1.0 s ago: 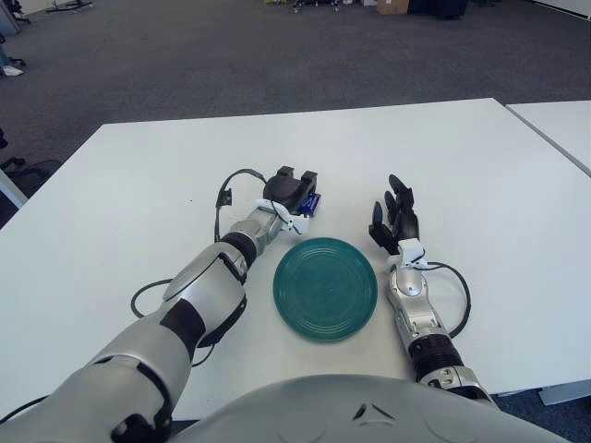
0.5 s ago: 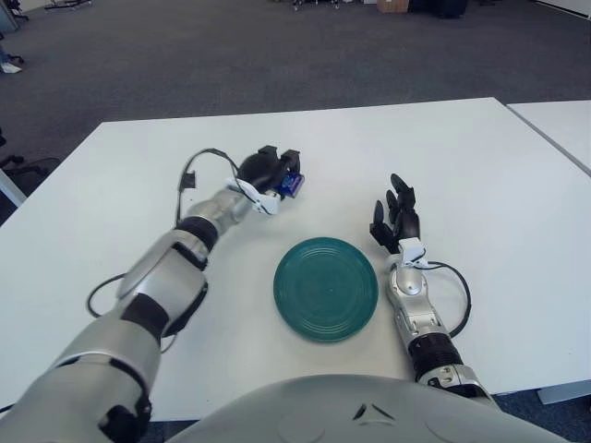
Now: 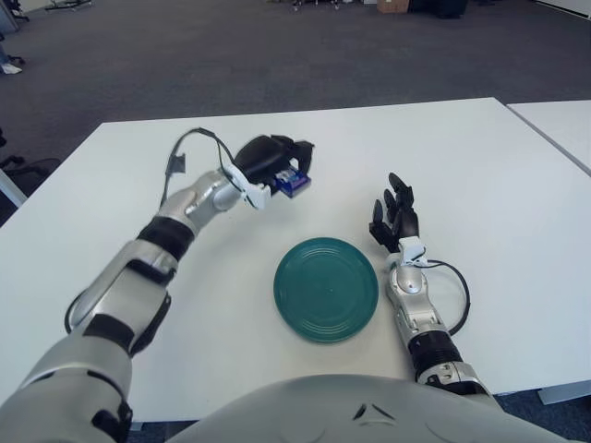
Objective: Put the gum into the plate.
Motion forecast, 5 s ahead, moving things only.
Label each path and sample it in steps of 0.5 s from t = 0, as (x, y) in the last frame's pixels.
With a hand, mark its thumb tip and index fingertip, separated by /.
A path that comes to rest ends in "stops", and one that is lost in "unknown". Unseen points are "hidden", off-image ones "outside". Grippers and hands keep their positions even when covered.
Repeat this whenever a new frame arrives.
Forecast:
blue and purple gum pack: (285, 176) (295, 205) (304, 235) (314, 264) (323, 264) (331, 264) (332, 262) (331, 262) (331, 262) (330, 262) (323, 262)
green plate: (326, 289) (326, 289) (326, 289) (326, 289) (328, 282) (328, 276) (329, 274) (331, 274) (331, 274) (329, 274) (321, 274)
left robot hand: (276, 188)/(305, 168) (284, 215)/(314, 200) (292, 242)/(324, 232) (300, 269)/(333, 264) (311, 281)/(341, 261) (319, 292)/(349, 257) (313, 303)/(357, 251) (309, 267)/(337, 200) (280, 206)/(275, 150) (255, 198)/(238, 160) (231, 222)/(217, 189)
right robot hand: (378, 199)/(390, 173) (378, 198)/(389, 172) (378, 197)/(388, 171) (378, 196)/(387, 171) (381, 191)/(389, 169) (383, 187)/(391, 166) (378, 182)/(383, 165) (373, 180)/(378, 164) (372, 180)/(377, 164) (368, 180)/(374, 164) (355, 188)/(362, 166)

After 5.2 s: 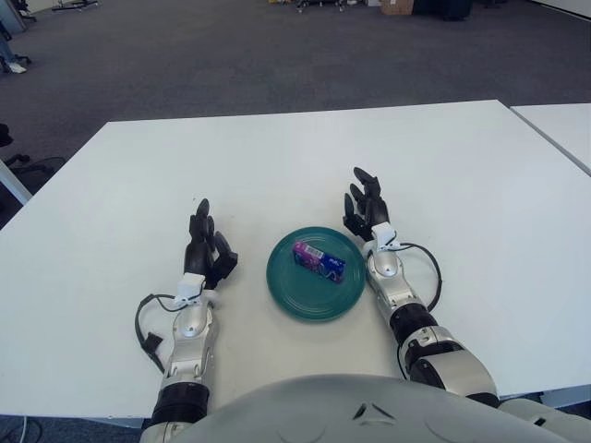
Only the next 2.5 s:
left robot hand: (218, 232)/(205, 198) (209, 235)/(203, 205) (226, 238)/(225, 204) (245, 248)/(242, 207) (251, 253)/(246, 207) (247, 256)/(242, 210)
right robot hand: (347, 193)/(355, 168) (342, 197)/(352, 170) (348, 197)/(355, 169) (375, 201)/(379, 171) (393, 210)/(397, 178) (398, 211)/(398, 178)

